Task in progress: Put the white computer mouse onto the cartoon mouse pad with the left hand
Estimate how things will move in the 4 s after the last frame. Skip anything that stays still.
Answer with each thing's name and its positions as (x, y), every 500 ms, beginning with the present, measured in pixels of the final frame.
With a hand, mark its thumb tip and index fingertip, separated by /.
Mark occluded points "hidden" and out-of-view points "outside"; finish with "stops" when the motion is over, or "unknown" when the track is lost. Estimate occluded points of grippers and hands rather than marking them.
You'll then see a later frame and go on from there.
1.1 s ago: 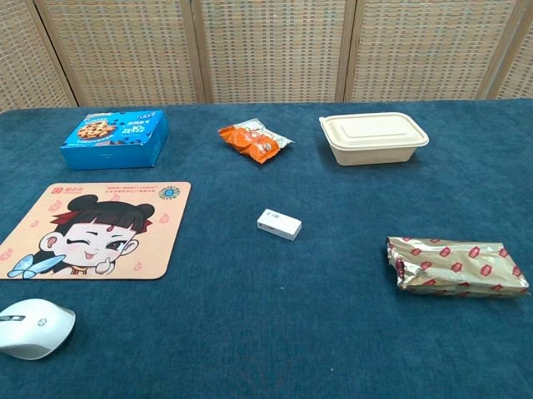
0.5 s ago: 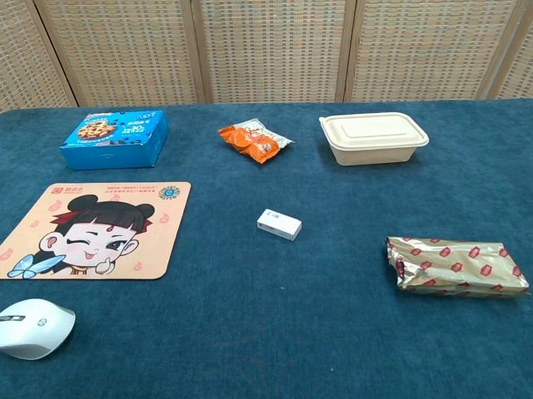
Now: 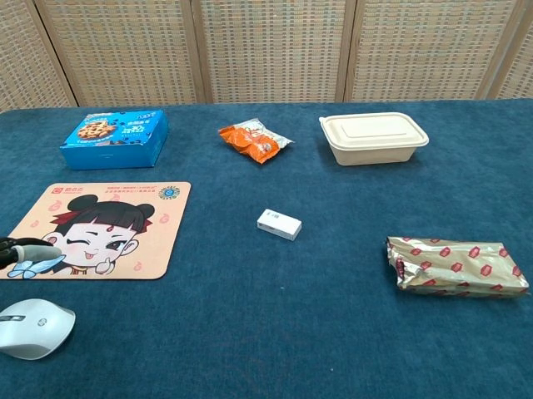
white computer mouse: (32, 329) (32, 330) (38, 299) (39, 226) (57, 207) (75, 215) (87, 226) stops
left robot hand: (0, 320)/(60, 252) (3, 370)/(67, 305) (18, 325)/(72, 279) (16, 241)/(71, 220) (32, 211)/(87, 209) (51, 213)/(104, 216) (62, 219)/(127, 220) (51, 185)/(145, 176) (19, 82)/(74, 42)

